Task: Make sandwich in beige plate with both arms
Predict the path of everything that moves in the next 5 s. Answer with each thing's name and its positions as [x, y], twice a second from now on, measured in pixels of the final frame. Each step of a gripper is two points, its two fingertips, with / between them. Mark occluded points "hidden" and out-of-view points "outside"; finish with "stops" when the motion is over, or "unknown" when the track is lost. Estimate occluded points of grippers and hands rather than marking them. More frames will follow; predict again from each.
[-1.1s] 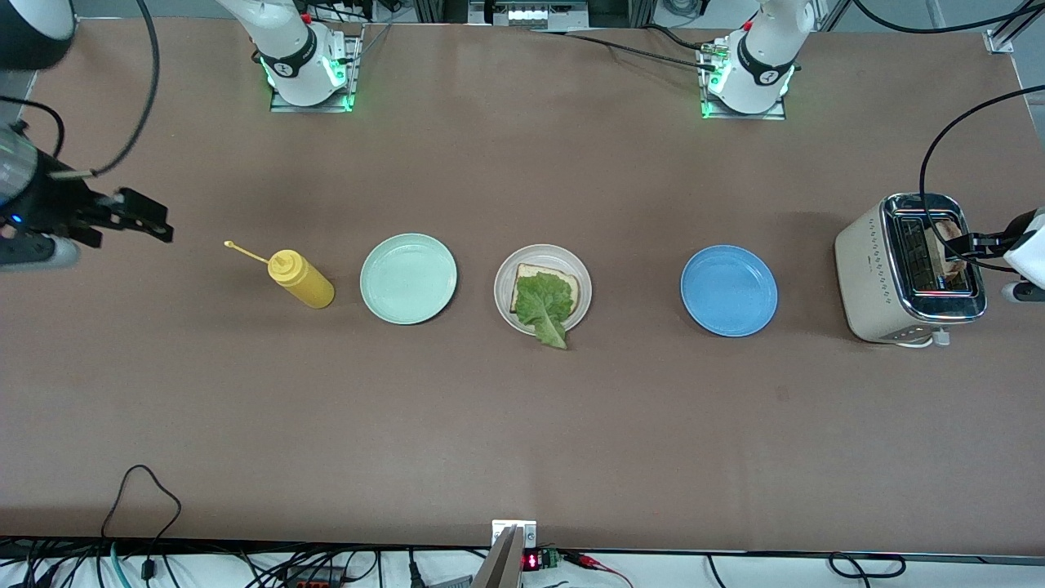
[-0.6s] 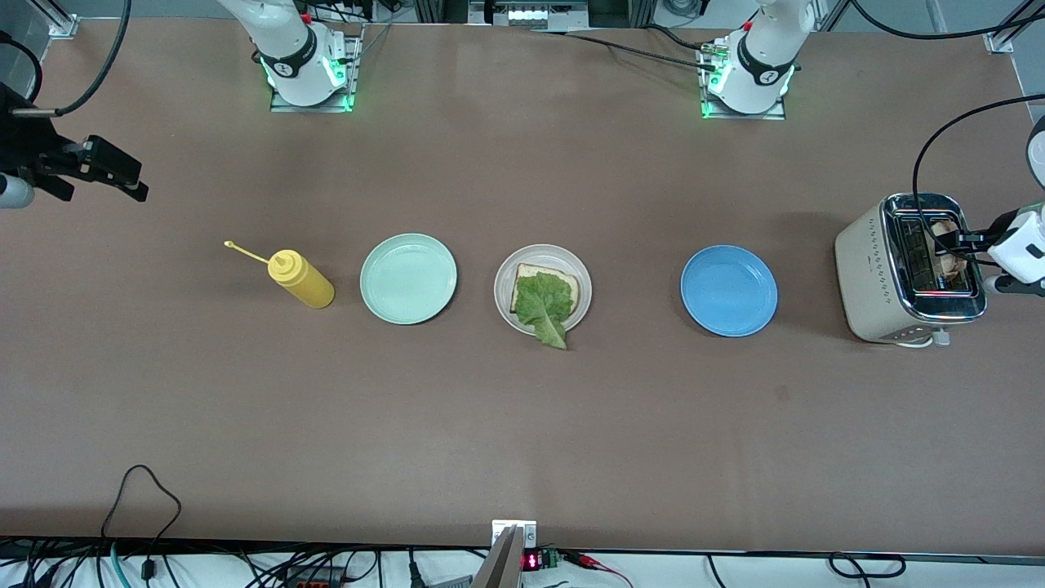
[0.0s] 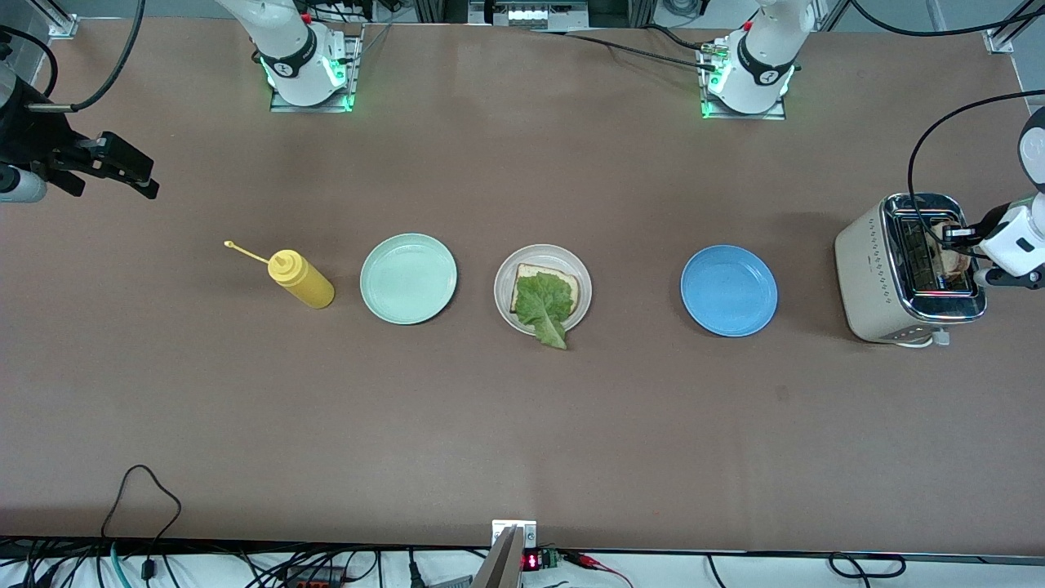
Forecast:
toasted bread slice: [942, 255] [946, 252] [953, 246] [925, 245] [859, 249] [790, 256] [722, 262] [663, 286] [576, 298] [544, 293] [540, 290]
robot's left gripper: [944, 244]/[961, 244] [952, 241]/[957, 241] [973, 226]/[978, 226] [961, 223]/[967, 224] [872, 226]/[877, 227] [806, 226]/[811, 227] [740, 233]/[744, 233] [678, 277]/[681, 275] [594, 286]/[598, 286] [562, 280]/[565, 280] [557, 274]/[559, 275]

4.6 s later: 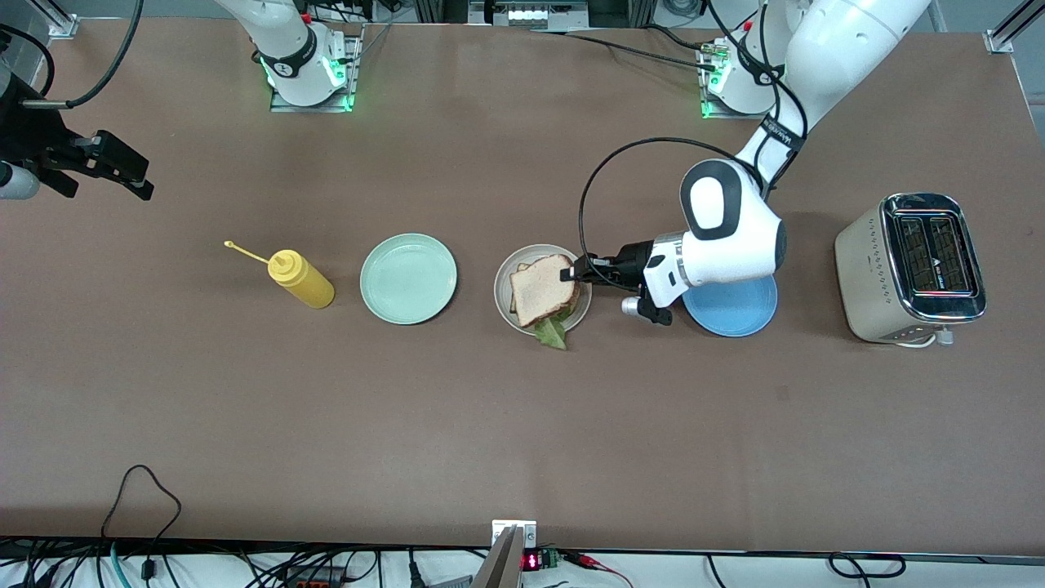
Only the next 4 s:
robot's left gripper: [561, 277]/[564, 278] [555, 273]/[557, 274] [554, 272]/[559, 277] [556, 269]/[574, 287] [591, 256]/[608, 285] [656, 243]/[687, 272] [721, 230]/[770, 251] [809, 226]/[869, 236] [853, 219]/[917, 223]

